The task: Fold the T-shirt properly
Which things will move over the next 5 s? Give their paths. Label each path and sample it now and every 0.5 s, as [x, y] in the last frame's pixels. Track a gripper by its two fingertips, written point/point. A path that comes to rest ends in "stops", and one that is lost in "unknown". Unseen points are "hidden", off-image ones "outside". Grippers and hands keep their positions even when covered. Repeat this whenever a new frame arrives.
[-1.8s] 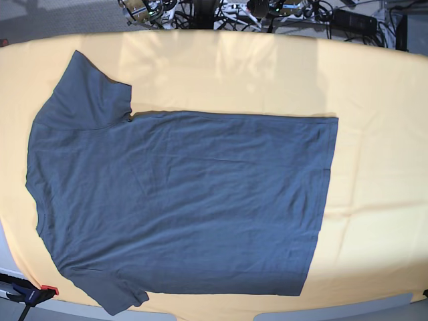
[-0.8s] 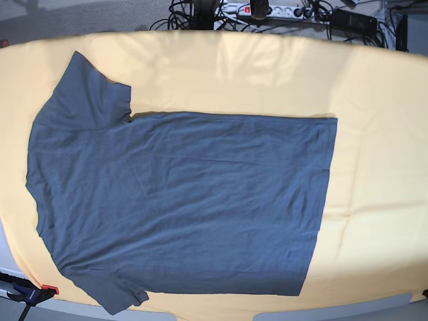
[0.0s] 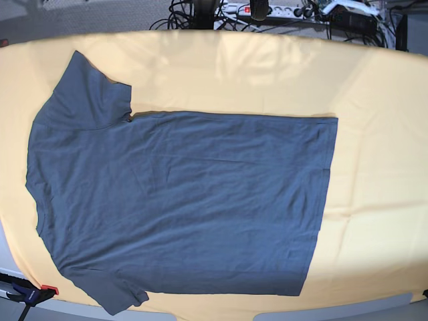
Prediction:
robot's left gripper: [327, 10]/[327, 10] [342, 45]/[342, 44] [328, 93]/[328, 92] [353, 128]/[347, 106] [326, 133]/[324, 111] [312, 145]/[311, 128] [314, 138]/[314, 137] [314, 138]/[314, 137] [314, 138]/[314, 137] [314, 138]/[314, 137] [320, 127]/[320, 126]
robot's right gripper: outside [67, 47]/[66, 47] [85, 97]/[84, 98] [86, 94]/[85, 95] [88, 93]/[87, 94] [89, 93]/[88, 94] [100, 76]/[85, 89] [85, 85]/[69, 97] [74, 89]/[60, 100] [63, 94]/[62, 95] [53, 106]/[51, 107]

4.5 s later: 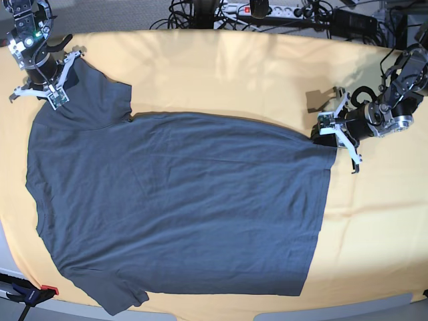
blue T-shirt: [172, 197] [173, 194] [175, 175] [176, 161] [176, 150] [175, 162] [175, 177] [176, 181] stops
robot's left gripper: [314, 138]/[314, 137] [320, 127]/[320, 126] [319, 101]/[319, 99] [327, 74]/[327, 73] [334, 75]/[334, 73] [313, 112]/[313, 110] [324, 154]/[324, 152] [323, 163]/[323, 161] [323, 165]/[323, 164] [334, 161]/[324, 137] [332, 130]/[329, 106]
robot's right gripper: [63, 94]/[62, 95] [53, 106]/[51, 107] [49, 81]/[47, 82] [51, 69]/[50, 70] [33, 46]/[31, 47] [54, 105]/[53, 106] [45, 141]/[43, 142] [59, 158]/[58, 159] [55, 162]/[54, 163] [88, 143]/[69, 159] [95, 107]/[78, 125]

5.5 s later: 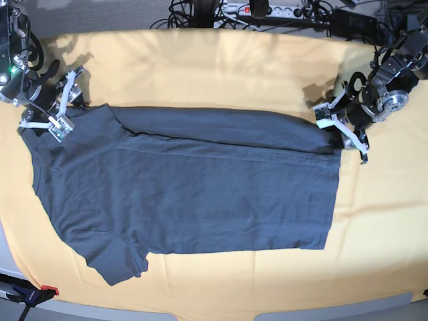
blue T-shirt: [175, 183] [175, 183] [175, 183] [176, 183] [178, 172] [180, 149] [180, 125] [181, 121] [182, 119] stops
robot's left gripper: [330, 148]/[327, 129] [331, 138]/[331, 136] [332, 138]/[331, 137] [332, 138]/[331, 137] [341, 127]/[341, 125] [341, 96]/[341, 94] [347, 75]/[348, 73] [348, 64]/[348, 62] [356, 80]/[360, 54] [368, 180]/[352, 159] [367, 192]/[347, 190]
robot's right gripper: [90, 111]/[72, 127] [62, 95]/[45, 112] [54, 108]/[36, 122] [42, 117]/[40, 118] [45, 110]/[43, 111] [35, 75]/[33, 77] [34, 52]/[33, 53] [32, 55]/[31, 56] [38, 47]/[21, 68] [35, 72]/[15, 93] [35, 74]/[14, 94]

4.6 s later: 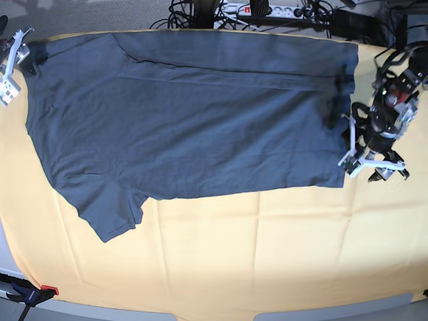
blue T-shirt: [183, 118] [183, 118] [184, 119] [189, 122] [189, 122] [189, 122] [189, 123] [190, 127] [195, 146] [196, 153] [195, 143]
robot's left gripper: [369, 185]/[352, 167] [363, 181]/[345, 181] [326, 176]/[312, 176] [339, 194]/[338, 195] [332, 194]/[331, 194] [332, 193]/[331, 194] [332, 193]/[331, 193] [334, 204]/[334, 204] [344, 245]/[343, 245] [330, 212]/[329, 212] [349, 201]/[349, 201]
robot's right gripper: [35, 73]/[15, 93] [35, 75]/[14, 95] [35, 79]/[14, 99] [39, 105]/[16, 123] [70, 183]/[49, 189] [70, 207]/[54, 203] [89, 202]/[80, 199] [78, 213]/[76, 213] [81, 248]/[79, 248] [75, 209]/[73, 209] [62, 190]/[60, 191]

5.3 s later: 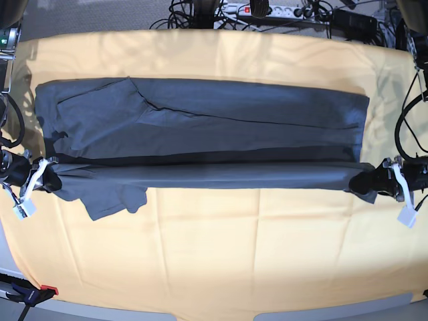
blue T-shirt: [194, 137] [187, 128] [187, 128] [187, 127] [188, 128] [188, 128] [188, 128] [189, 127] [195, 124] stops
robot's left gripper: [354, 188]/[354, 188] [340, 169]/[340, 169] [343, 147]/[343, 146] [354, 154]/[341, 138] [354, 154]/[341, 138] [354, 154]/[341, 137] [355, 154]/[341, 137] [354, 154]/[341, 137] [354, 154]/[341, 138] [354, 155]/[341, 138] [392, 187]/[376, 177]
robot's right gripper: [62, 191]/[60, 192] [61, 186]/[59, 187] [61, 185]/[60, 186] [63, 183]/[45, 190] [98, 202]/[79, 206] [97, 200]/[78, 199] [114, 198]/[107, 199] [112, 197]/[111, 197] [106, 123]/[105, 124] [100, 111]/[91, 125] [111, 136]/[110, 136]

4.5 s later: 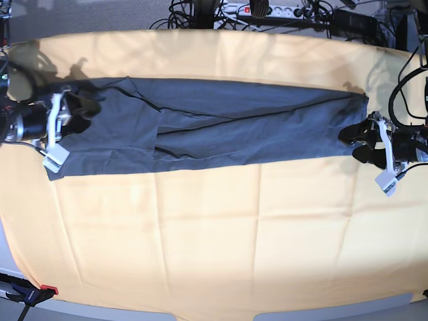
blue T-shirt: [195, 124] [195, 124] [195, 124] [196, 124] [196, 124] [202, 125] [236, 132] [221, 130] [216, 130] [210, 130] [206, 130]
robot's left gripper: [354, 155]/[341, 138] [387, 185]/[371, 174] [399, 151]/[382, 151] [376, 129]/[359, 131] [340, 132]/[328, 131] [348, 137]/[346, 137] [383, 150]/[382, 150] [325, 141]/[324, 140] [294, 154]/[294, 154] [281, 149]/[273, 142] [307, 152]/[307, 152]
robot's right gripper: [104, 112]/[95, 125] [110, 132]/[109, 133] [109, 123]/[108, 124] [109, 124]/[108, 124] [110, 124]/[109, 124] [116, 153]/[103, 164] [42, 182]/[27, 188] [69, 167]/[55, 174] [98, 154]/[85, 163] stops

